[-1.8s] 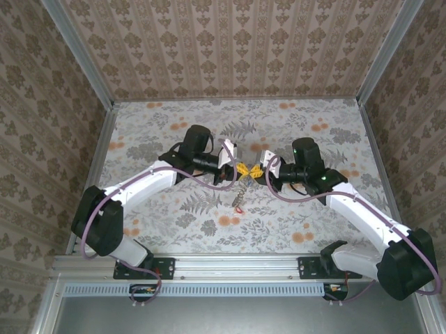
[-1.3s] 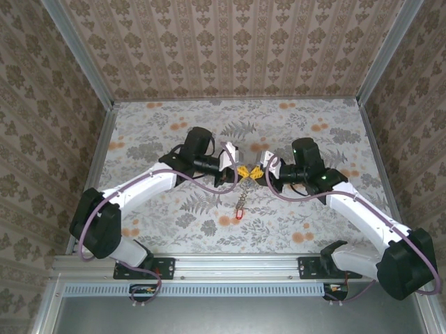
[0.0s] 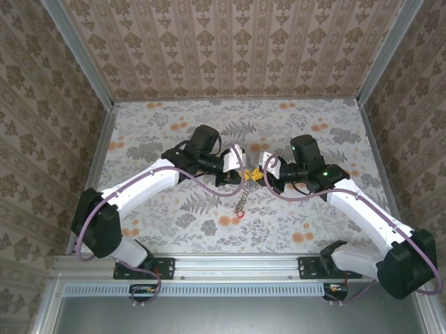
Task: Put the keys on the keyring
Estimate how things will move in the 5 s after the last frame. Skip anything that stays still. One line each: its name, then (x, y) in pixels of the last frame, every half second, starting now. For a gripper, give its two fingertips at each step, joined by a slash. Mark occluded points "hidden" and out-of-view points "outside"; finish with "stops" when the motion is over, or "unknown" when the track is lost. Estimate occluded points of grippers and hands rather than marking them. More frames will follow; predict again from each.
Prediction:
metal keyring disc with red tags: (245, 193) (246, 192) (247, 191) (247, 190) (246, 190) (246, 189) (247, 189) (249, 189) (247, 190) (240, 193) (233, 195)
key with blue tag: (252, 180) (252, 179) (252, 179) (252, 178) (251, 177) (251, 176) (252, 176) (253, 175) (250, 176) (242, 179) (233, 181)
robot's left gripper: (248, 174)/(248, 178) (249, 175)/(249, 175) (249, 171)/(249, 171) (249, 172)/(249, 177) (249, 176)/(249, 176) (248, 172)/(248, 172) (249, 171)/(249, 171) (250, 171)/(250, 171) (246, 174)/(246, 174) (229, 172)/(229, 172) (230, 178)/(230, 178)
robot's right gripper: (252, 177)/(252, 177) (251, 176)/(252, 172) (251, 173)/(251, 172) (251, 174)/(251, 174) (251, 178)/(252, 175) (251, 175)/(251, 174) (256, 172)/(257, 169) (251, 174)/(251, 172) (257, 169)/(259, 166) (259, 173)/(262, 167) (262, 177)/(265, 172)

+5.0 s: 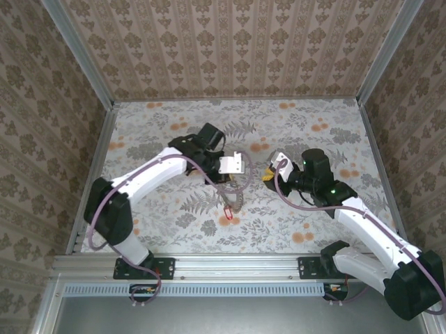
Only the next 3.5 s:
metal keyring disc with red tags: (233, 195) (239, 197) (243, 199) stops
key with blue tag: (233, 181) (243, 190) (250, 195) stops
robot's left gripper: (230, 178)/(230, 178) (252, 185)/(252, 185) (261, 182)/(262, 185) (220, 151)/(226, 159) (159, 148)/(184, 156) (135, 161)/(161, 163) (141, 163)/(165, 166) (138, 156)/(162, 157)
robot's right gripper: (262, 177)/(265, 172) (271, 177)/(276, 172) (287, 171)/(296, 166) (305, 160)/(329, 158) (302, 161)/(325, 160) (294, 159)/(317, 157) (300, 152)/(324, 153) (301, 152)/(325, 153)

